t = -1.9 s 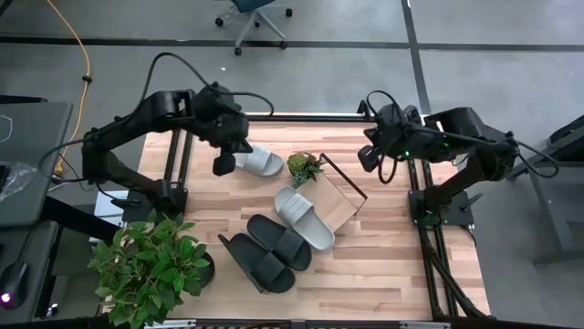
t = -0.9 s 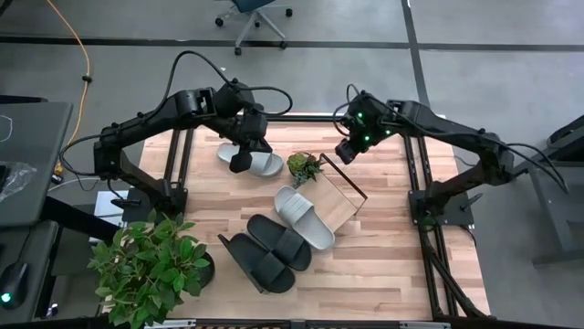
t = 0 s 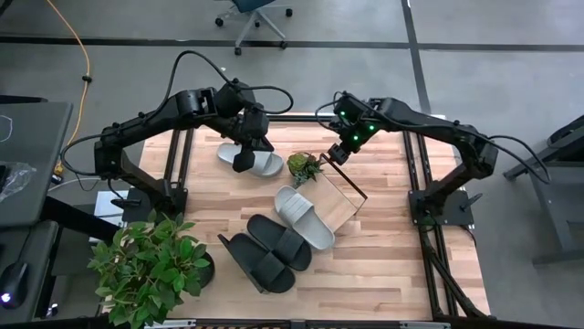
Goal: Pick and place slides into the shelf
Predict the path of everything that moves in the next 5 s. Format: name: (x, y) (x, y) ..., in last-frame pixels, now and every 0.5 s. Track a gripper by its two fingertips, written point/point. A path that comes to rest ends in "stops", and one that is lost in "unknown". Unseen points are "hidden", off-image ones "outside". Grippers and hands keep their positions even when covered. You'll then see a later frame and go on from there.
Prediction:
robot's right gripper: (330, 162)/(335, 157) (325, 164)/(330, 159) (325, 163)/(330, 158) (323, 164)/(328, 159) (325, 163)/(327, 161) (327, 168)/(329, 166) (330, 174)/(332, 172) (331, 174)/(332, 172) (333, 174)/(334, 173) (338, 178)/(339, 177) (338, 181)/(339, 180)

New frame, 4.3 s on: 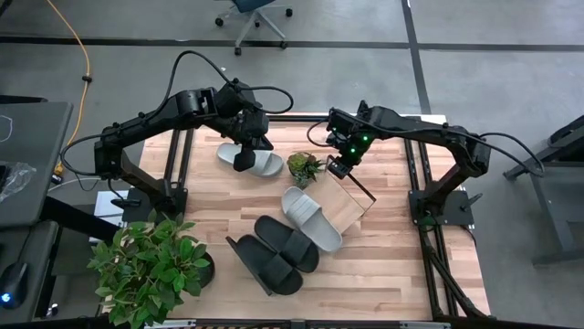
robot's left gripper: (271, 149)/(271, 149) (271, 149)/(271, 149) (271, 149)/(271, 149) (270, 150)/(270, 150) (268, 152)/(268, 152) (251, 156)/(251, 156) (251, 157)/(251, 157) (253, 153)/(253, 153) (244, 153)/(244, 153) (243, 149)/(247, 152) (243, 150)/(249, 154)
robot's right gripper: (337, 175)/(338, 174) (338, 181)/(339, 180) (337, 181)/(341, 178) (336, 175)/(341, 170) (341, 152)/(348, 147) (344, 145)/(350, 139) stops

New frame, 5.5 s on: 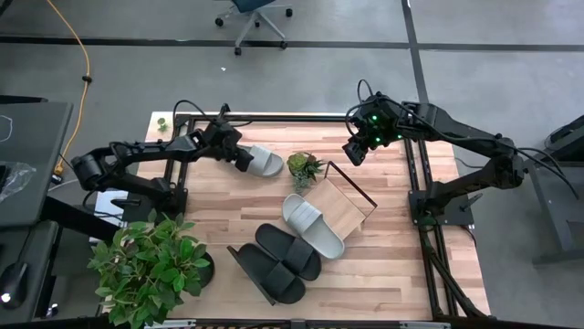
white slide sandal: (250, 159) (250, 159) (251, 159) (252, 157) (251, 146) (250, 117) (257, 86) (277, 88) (297, 89) (302, 90) (301, 91)
robot's left gripper: (247, 153)/(253, 158) (250, 155)/(256, 160) (256, 158)/(260, 161) (260, 156)/(260, 157) (260, 147)/(260, 148) (257, 118)/(257, 118) (260, 86)/(260, 86) (298, 97)/(298, 97) (308, 99)/(308, 99) stops
robot's right gripper: (343, 148)/(348, 142) (343, 148)/(348, 142) (343, 148)/(348, 142) (343, 147)/(348, 141) (345, 146)/(350, 140) (345, 128)/(351, 122) (353, 106)/(359, 98) (344, 103)/(349, 95) (341, 109)/(346, 99) (341, 104)/(345, 97) (340, 102)/(341, 100)

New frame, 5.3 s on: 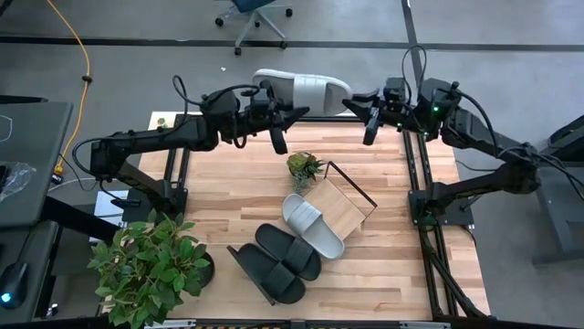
white slide sandal: (302, 93) (322, 110) (343, 126) (349, 140) (333, 148) (321, 154) (317, 154) (312, 154) (322, 134) (332, 115) (341, 95)
robot's left gripper: (309, 105)/(310, 108) (308, 105)/(310, 109) (309, 111)/(310, 116) (293, 108)/(295, 122) (290, 124)/(291, 143) (299, 135)/(299, 152) (299, 142)/(298, 159) (295, 145)/(294, 161) (295, 149)/(295, 155) (296, 144)/(296, 148) (320, 104)/(321, 107)
robot's right gripper: (343, 101)/(344, 99) (374, 95)/(375, 93) (403, 111)/(403, 109) (387, 132)/(388, 130) (365, 136)/(365, 135) (358, 142)/(358, 141) (351, 141)/(351, 139) (348, 139)/(348, 138) (348, 139)/(348, 136) (360, 121)/(363, 112) (390, 114)/(393, 105)

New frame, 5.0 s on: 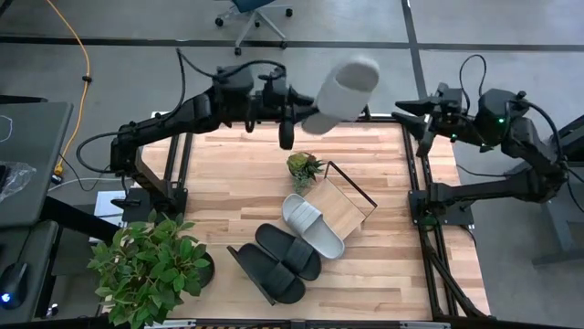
white slide sandal: (341, 95) (341, 57) (347, 52) (351, 56) (353, 59) (357, 63) (359, 65) (359, 66) (390, 53) (416, 46) (406, 65)
robot's left gripper: (320, 104)/(321, 107) (320, 72)/(321, 76) (339, 76)/(340, 79) (339, 74)/(339, 77) (340, 77)/(340, 80) (343, 84)/(343, 86) (346, 87)/(346, 90) (346, 87)/(346, 90) (347, 92)/(348, 99) (348, 102)/(348, 113) (328, 101)/(328, 113)
robot's right gripper: (390, 114)/(393, 105) (371, 117)/(372, 109) (366, 123)/(365, 110) (362, 121)/(361, 104) (359, 117)/(358, 101) (358, 117)/(357, 101) (358, 116)/(357, 103) (358, 112)/(358, 109) (369, 105)/(369, 103) (406, 93)/(406, 91) (406, 110)/(406, 109)

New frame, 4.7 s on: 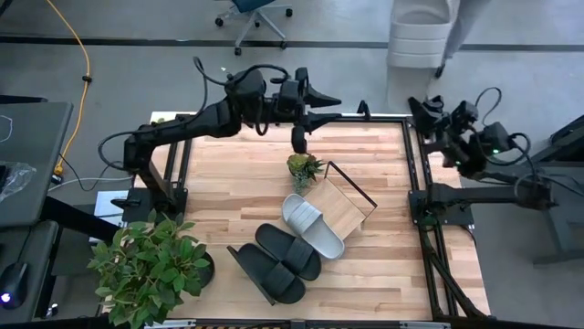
white slide sandal: (419, 48) (397, 77) (375, 106) (362, 129) (354, 153) (346, 189) (338, 208) (334, 212) (331, 213) stops
robot's left gripper: (342, 103)/(342, 114) (320, 99)/(320, 110) (315, 106)/(314, 117) (307, 102)/(307, 113) (277, 91)/(277, 104) (275, 98)/(274, 111) (275, 98)/(274, 111) (275, 99)/(274, 112) (275, 101)/(274, 113) stops
robot's right gripper: (409, 96)/(409, 94) (402, 119)/(401, 119) (394, 140)/(393, 140) (381, 157)/(380, 157) (378, 181)/(378, 182) (370, 218)/(369, 218) (360, 237)/(360, 237) (353, 245)/(354, 245) stops

